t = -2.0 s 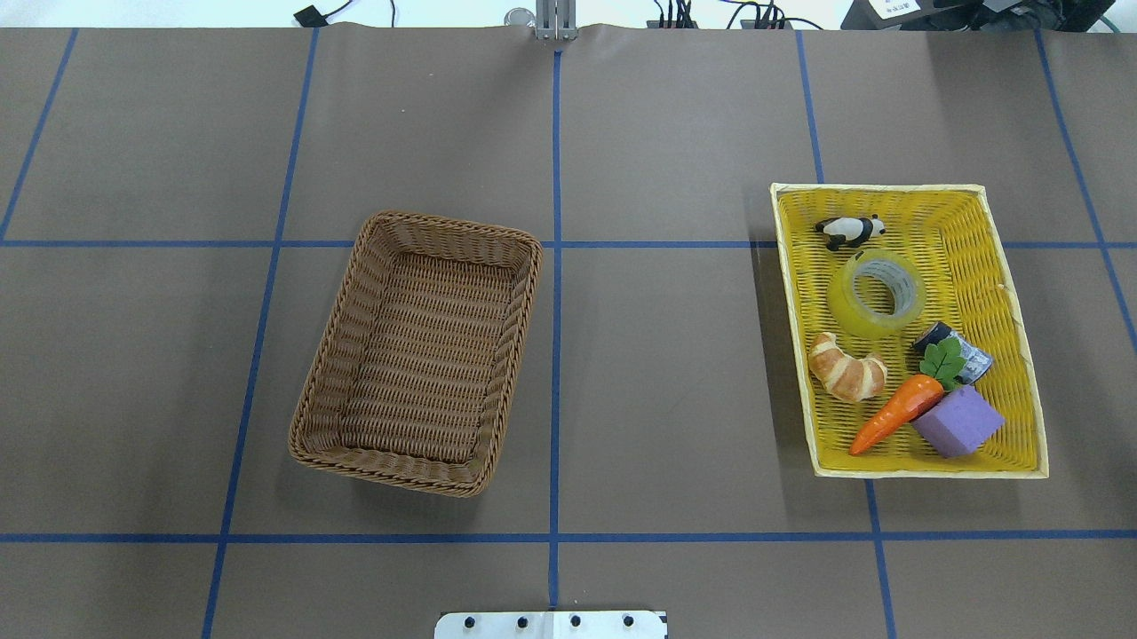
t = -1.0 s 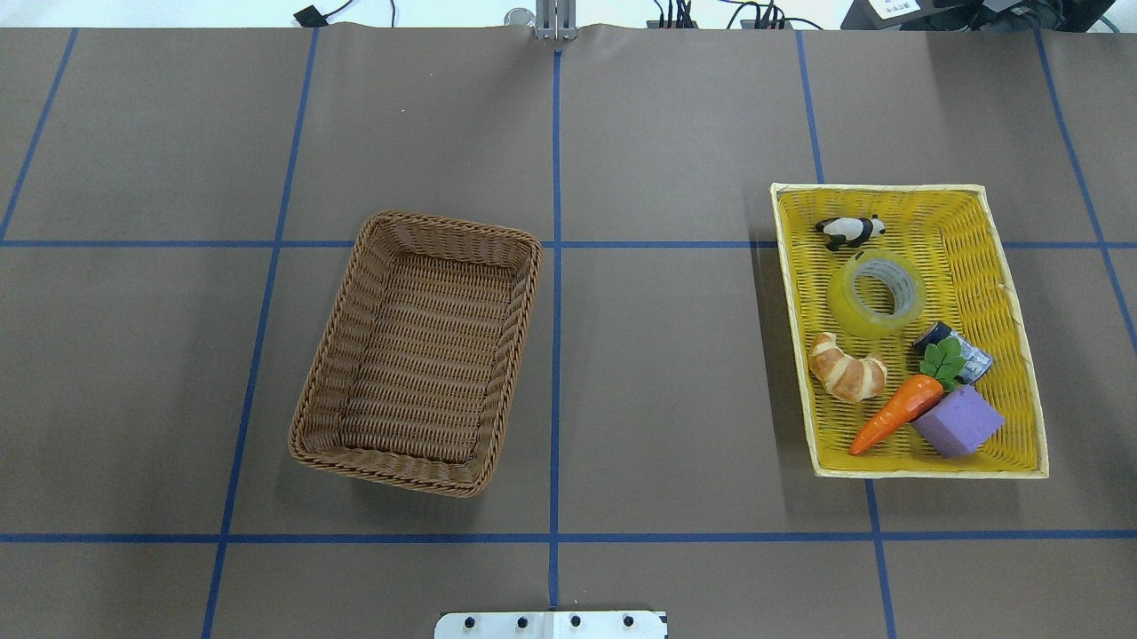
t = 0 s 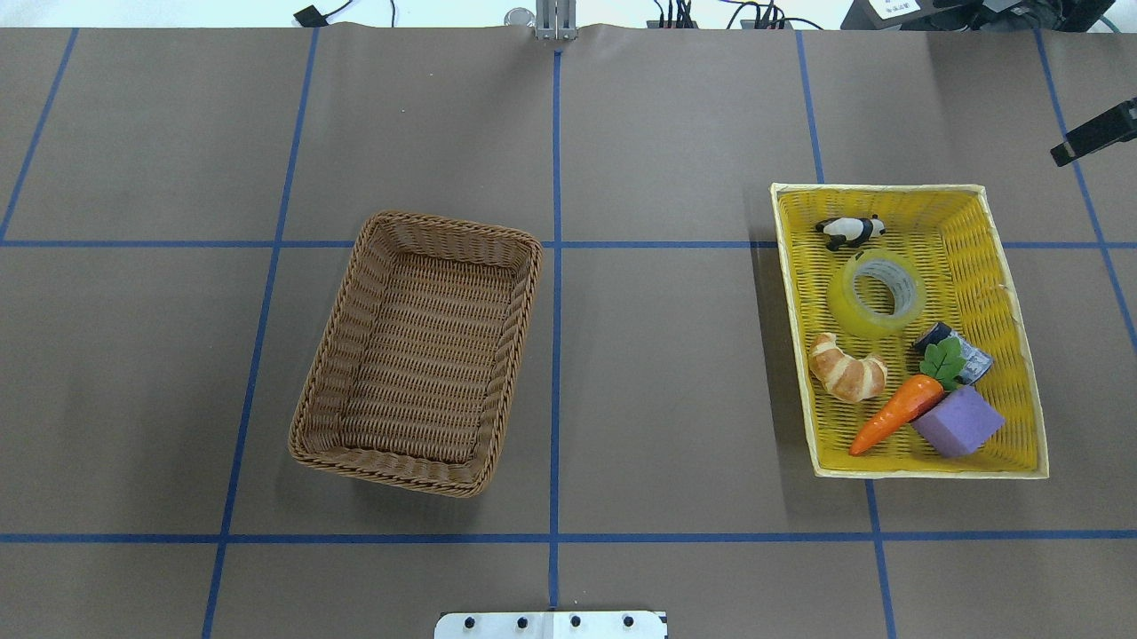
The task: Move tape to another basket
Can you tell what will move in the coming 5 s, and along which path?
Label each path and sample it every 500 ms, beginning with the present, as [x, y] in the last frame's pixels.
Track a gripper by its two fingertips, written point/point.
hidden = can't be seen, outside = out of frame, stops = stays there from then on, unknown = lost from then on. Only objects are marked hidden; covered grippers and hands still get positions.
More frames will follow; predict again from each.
yellow tape roll: [878, 293] [878, 293] [878, 293] [878, 293] [876, 292] [871, 290] [865, 267] [849, 204] [766, 212] [683, 221] [607, 238]
robot's left gripper: outside outside outside outside outside outside outside outside outside outside/[3, 112] [43, 159]/[78, 113]
robot's right gripper: [1054, 160]/[1117, 135] [938, 204]/[995, 184] [896, 255]/[947, 235] [878, 277]/[928, 257] [875, 284]/[925, 265] [882, 286]/[912, 274] [890, 258]/[901, 253] [872, 201]/[883, 198] [781, 189]/[793, 190] [675, 229]/[686, 234] [634, 253]/[643, 261]

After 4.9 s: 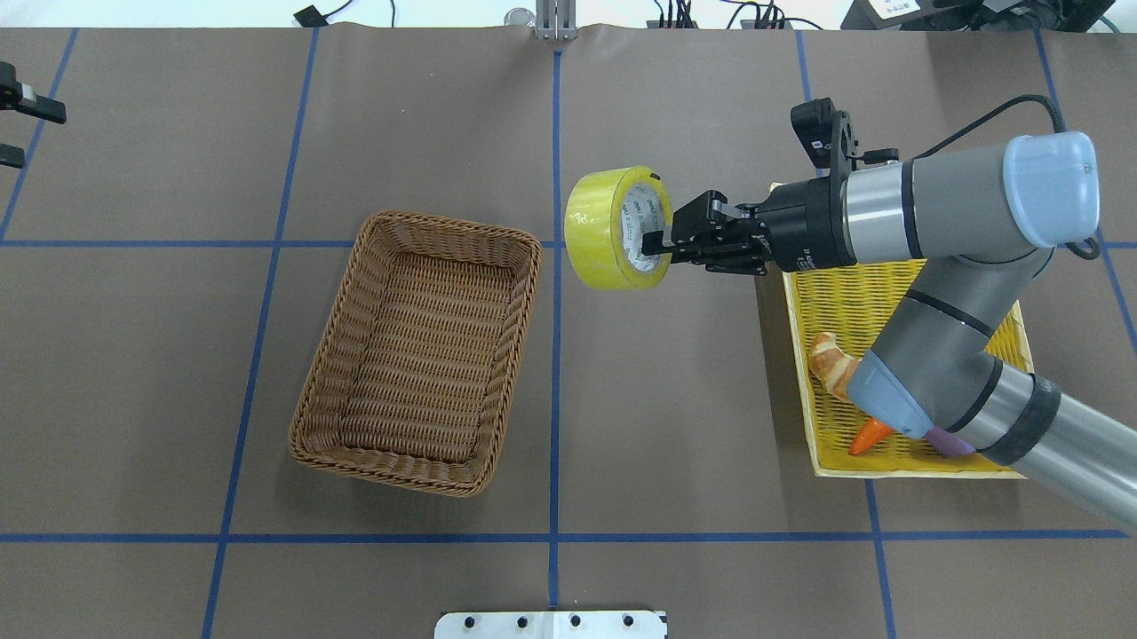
yellow tape roll: [618, 227] [563, 279] [520, 321] [502, 333] [483, 337] [474, 342] [474, 348] [474, 353] [474, 354] [474, 355] [464, 356]
robot's left gripper: [27, 160]/[64, 119] [130, 180]/[152, 127] [229, 204]/[229, 163] [300, 211]/[273, 143] [342, 234]/[311, 153] [392, 267]/[362, 182] [443, 310]/[418, 224] [466, 323]/[445, 245] [480, 322]/[465, 264] [479, 317]/[469, 278] [477, 317]/[469, 283]
robot's right gripper: [643, 247]/[653, 254] [581, 297]/[590, 305] [542, 341]/[550, 348] [528, 349]/[536, 356] [503, 354]/[511, 361] [499, 357]/[508, 364] [499, 363]/[507, 370] stops

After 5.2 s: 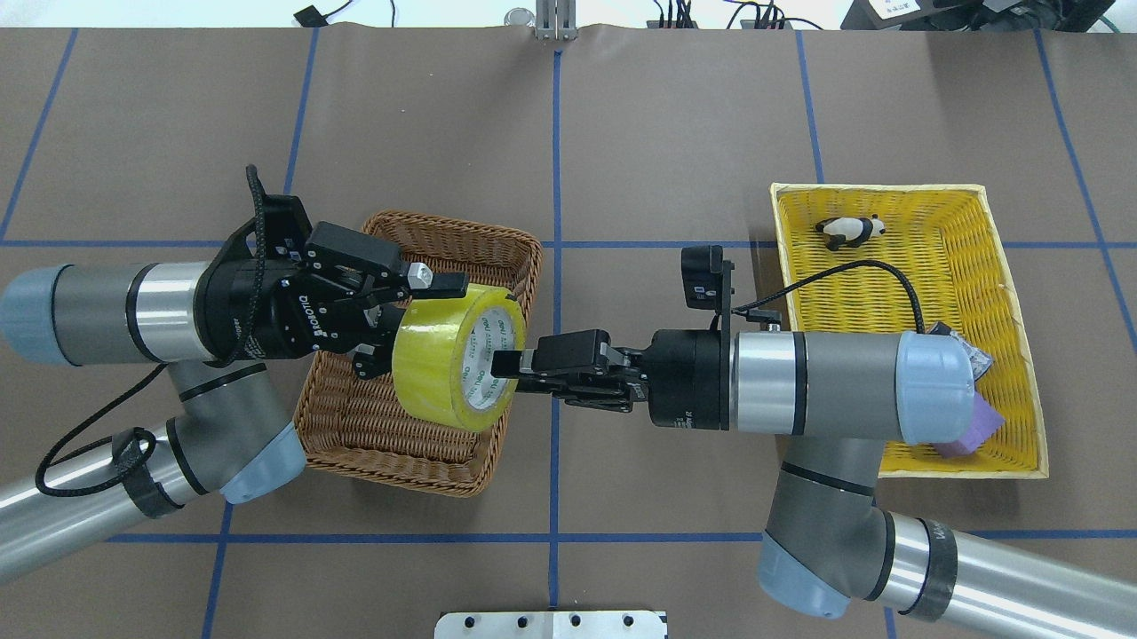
yellow tape roll: [458, 357] [457, 352] [439, 365] [407, 342] [383, 294] [372, 302] [374, 326] [407, 351] [424, 348] stops
robot's left gripper: [477, 316]/[470, 285] [476, 312]/[472, 292] [464, 336]/[461, 317] [423, 320]/[420, 304] [403, 249]/[407, 236] [404, 284]/[416, 276] [409, 315]/[425, 310] [440, 348]/[457, 347] [456, 344]/[472, 344] [424, 330]/[469, 334] [331, 271]/[399, 282]
robot's right gripper: [494, 365]/[507, 376] [493, 358]/[517, 380] [531, 336]/[562, 366] [643, 245]/[672, 276] [747, 137]/[788, 155] [859, 66]/[914, 70] [967, 101]/[1026, 85] [1039, 145]/[1100, 126] [1090, 165]/outside [1121, 187]/outside outside

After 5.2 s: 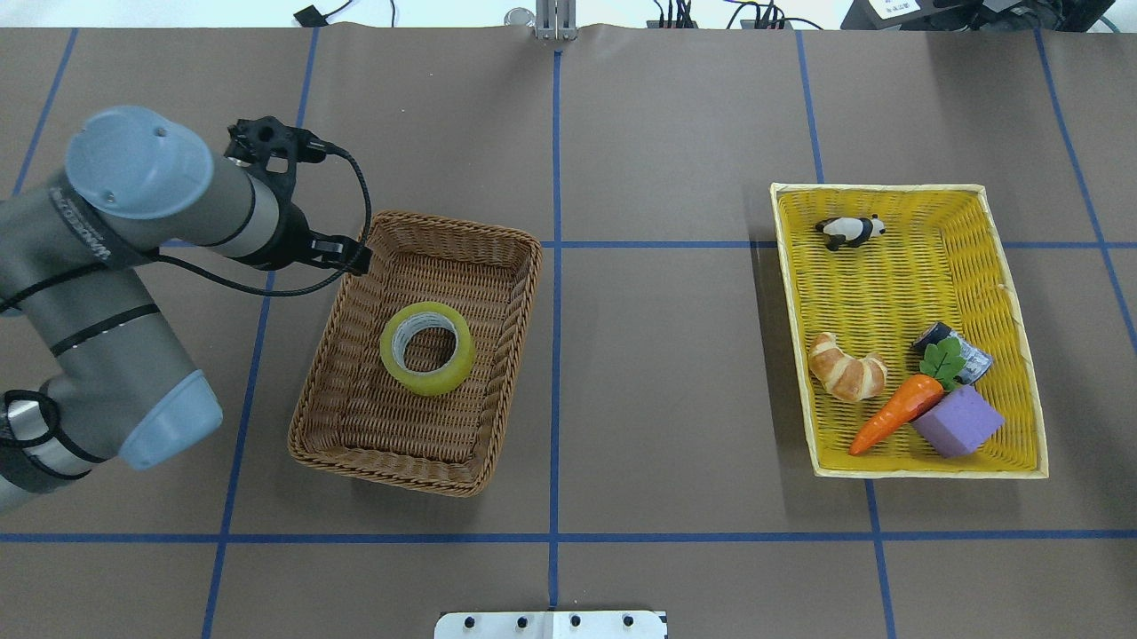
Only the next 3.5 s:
robot's left gripper: [283, 253]/[351, 265] [56, 200]/[129, 218] outside outside outside outside stops

